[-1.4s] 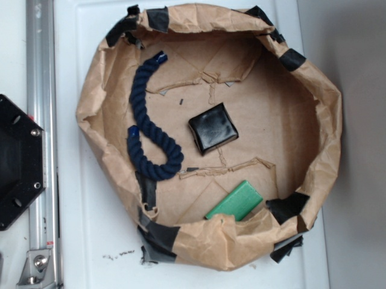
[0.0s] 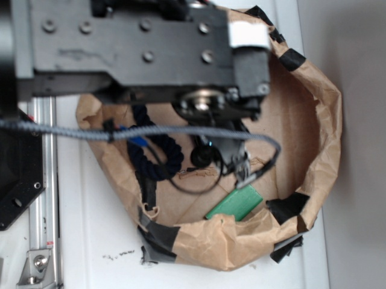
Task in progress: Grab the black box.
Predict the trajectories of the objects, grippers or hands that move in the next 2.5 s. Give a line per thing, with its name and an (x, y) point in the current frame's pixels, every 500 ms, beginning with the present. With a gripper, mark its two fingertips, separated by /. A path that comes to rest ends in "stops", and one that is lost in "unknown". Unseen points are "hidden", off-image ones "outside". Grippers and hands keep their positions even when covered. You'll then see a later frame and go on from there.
robot gripper: (232, 164)/(199, 93) (232, 157)/(199, 92) (229, 152)/(202, 100) (225, 156)/(204, 112) (221, 168)/(204, 125) (217, 178)/(204, 135)

